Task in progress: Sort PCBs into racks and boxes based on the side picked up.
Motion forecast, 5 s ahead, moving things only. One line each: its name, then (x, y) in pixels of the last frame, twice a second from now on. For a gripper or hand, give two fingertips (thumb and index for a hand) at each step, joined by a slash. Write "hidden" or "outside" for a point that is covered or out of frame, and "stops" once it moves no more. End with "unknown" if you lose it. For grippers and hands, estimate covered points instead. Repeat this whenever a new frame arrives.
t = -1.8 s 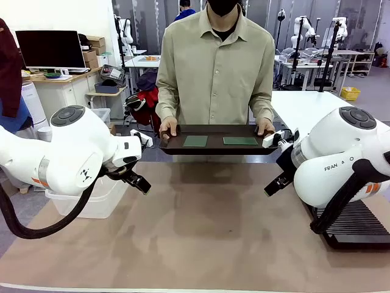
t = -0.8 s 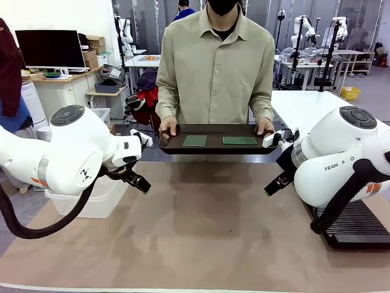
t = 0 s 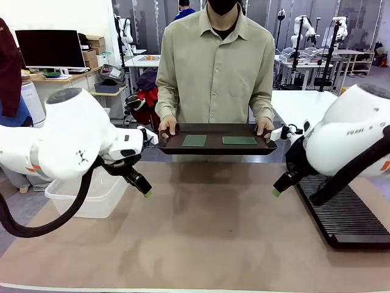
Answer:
robot's left gripper: (149, 196)/(132, 181) (138, 167)/(125, 156) (131, 146)/(120, 136) (132, 146)/(120, 135) (131, 142)/(120, 130) (131, 134)/(121, 122) (128, 116)/(117, 104) (123, 101)/(112, 86) stops
robot's right gripper: (294, 183)/(276, 193) (307, 156)/(292, 164) (320, 124)/(306, 131) (320, 124)/(305, 131) (321, 121)/(308, 127) (327, 108)/(316, 113) (334, 91)/(322, 97) (335, 73)/(322, 80) (336, 69)/(322, 77) stops

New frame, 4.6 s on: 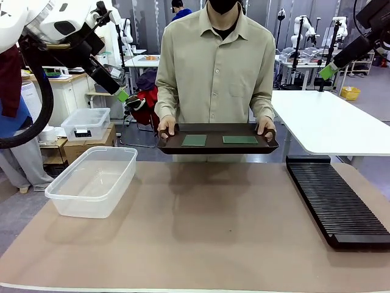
dark brown tray: (218, 139) (218, 138) (217, 138) (217, 137) (217, 137) (218, 136) (213, 135) (202, 134) (192, 131) (191, 136) (198, 138)
large green circuit board: (240, 140) (240, 139) (239, 139) (239, 139) (239, 139) (240, 137) (233, 124) (239, 107) (265, 96) (268, 101) (274, 106)
small green circuit board: (194, 140) (194, 140) (194, 139) (194, 139) (194, 139) (195, 137) (190, 136) (180, 134) (171, 132) (169, 137) (177, 139)
hand on the left: (172, 134)/(164, 137) (172, 134)/(164, 137) (172, 134)/(164, 137) (171, 133)/(163, 136) (171, 133)/(164, 136) (172, 131)/(165, 135) (168, 129)/(161, 133) (159, 128)/(151, 131) (149, 128)/(140, 130) (148, 130)/(140, 133) (156, 132)/(148, 134)
hand on the right: (260, 134)/(268, 137) (259, 133)/(268, 136) (259, 133)/(268, 136) (259, 132)/(268, 136) (259, 133)/(268, 136) (251, 132)/(259, 135) (237, 120)/(243, 122) (240, 103)/(244, 106) (259, 92)/(264, 99) (263, 97)/(270, 103) (269, 101)/(276, 106)
robot's left gripper: (126, 100)/(113, 85) (126, 98)/(113, 83) (126, 93)/(113, 78) stops
robot's right gripper: (336, 69)/(322, 77) (336, 69)/(322, 77) (336, 69)/(322, 77) (338, 68)/(324, 75) (347, 66)/(331, 72) stops

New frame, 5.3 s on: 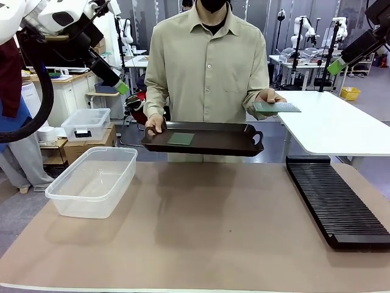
large green circuit board: (277, 107) (280, 106) (281, 106) (283, 106) (284, 106) (285, 106) (285, 107) (285, 107) (285, 108) (285, 107) (286, 104)
hand on the right: (271, 102)/(278, 107) (274, 102)/(281, 106) (275, 102)/(282, 106) (276, 101)/(284, 106) (277, 101)/(284, 106) (278, 101)/(285, 106) (278, 102)/(285, 107) (278, 102)/(285, 107) (278, 103)/(285, 108) (279, 102)/(285, 107) (279, 99)/(285, 103)
robot's right gripper: (347, 66)/(331, 72) (346, 67)/(330, 72) (339, 80)/(329, 67) (331, 93)/(324, 67) (324, 108)/(316, 81) (324, 107)/(316, 80) (316, 113)/(313, 85) (306, 119)/(303, 90) (294, 108)/(295, 97) (293, 104)/(293, 100) (294, 102)/(294, 101)

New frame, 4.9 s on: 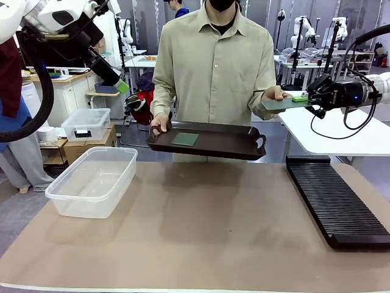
dark brown tray: (206, 140) (206, 140) (206, 140) (205, 139) (203, 138) (204, 136) (214, 134) (221, 133) (216, 132) stops
large green circuit board: (286, 104) (286, 104) (286, 104) (286, 104) (286, 104) (287, 104) (287, 104) (299, 103) (314, 109) (321, 110) (320, 116)
small green circuit board: (185, 139) (185, 139) (185, 139) (183, 139) (181, 138) (182, 138) (191, 136) (198, 134) (193, 134) stops
hand on the left: (165, 131)/(156, 134) (164, 131)/(156, 134) (164, 132)/(156, 134) (162, 132)/(153, 134) (159, 131)/(151, 134) (159, 131)/(151, 134) (168, 129)/(160, 132) (174, 128)/(167, 131) (169, 128)/(163, 132) stops
hand on the right: (279, 99)/(285, 103) (279, 100)/(286, 104) (277, 102)/(284, 106) (267, 113)/(274, 117) (257, 125)/(263, 129) (250, 134)/(257, 138) (255, 130)/(264, 136) (258, 128)/(269, 134) (257, 131)/(266, 134) (254, 128)/(264, 133) (252, 126)/(263, 132)
robot's right gripper: (294, 102)/(294, 101) (294, 102)/(294, 102) (294, 102)/(294, 101) (294, 102)/(294, 101) (294, 102)/(294, 101) (294, 102)/(294, 101) (294, 102)/(294, 101) (306, 98)/(306, 98) (323, 102)/(324, 102) (330, 105)/(330, 105) (330, 112)/(330, 112)

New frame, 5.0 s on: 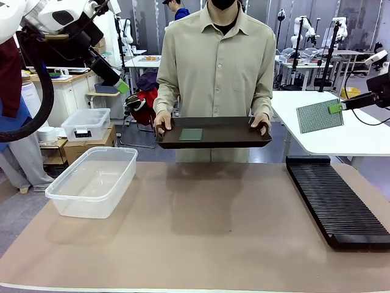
large green circuit board: (320, 116) (341, 134) (335, 142) (332, 145) (329, 149) (326, 153) (324, 157) (321, 161) (321, 165) (320, 166) (319, 167)
robot's right gripper: (330, 112)/(330, 112) (349, 129)/(349, 129) (343, 137)/(344, 137) (345, 134)/(345, 135) (338, 142)/(338, 142) (333, 149)/(333, 149) (329, 156)/(329, 156) (328, 157)/(328, 158) (328, 162)/(328, 162) stops

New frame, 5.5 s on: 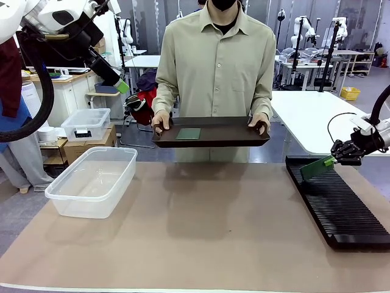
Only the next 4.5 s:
robot's right gripper: (324, 164)/(324, 164) (325, 165)/(325, 166) (325, 165)/(328, 168) (325, 163)/(334, 173) (326, 157)/(339, 171) (329, 153)/(342, 167) (329, 154)/(342, 168) (330, 153)/(343, 167) (332, 135)/(346, 147) (337, 115)/(347, 126)

